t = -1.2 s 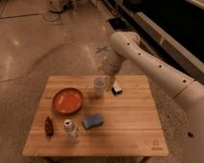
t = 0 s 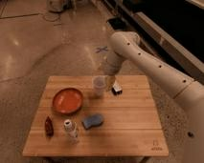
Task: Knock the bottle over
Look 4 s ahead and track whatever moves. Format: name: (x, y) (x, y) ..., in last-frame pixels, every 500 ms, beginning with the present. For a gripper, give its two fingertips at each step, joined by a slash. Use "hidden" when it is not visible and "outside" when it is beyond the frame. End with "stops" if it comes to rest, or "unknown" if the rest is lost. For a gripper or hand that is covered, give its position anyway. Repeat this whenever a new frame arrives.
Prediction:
clear plastic bottle with white cap: (71, 131) (71, 131) (71, 131) (71, 131) (71, 131) (71, 131) (70, 132) (64, 136) (51, 144)
robot's right gripper: (105, 90)/(94, 74) (105, 90)/(94, 74) (103, 92)/(92, 75) (94, 101)/(82, 84) (86, 110)/(74, 92) (79, 116)/(67, 98) (71, 121)/(58, 104) (68, 128)/(52, 110) (67, 135)/(50, 117)

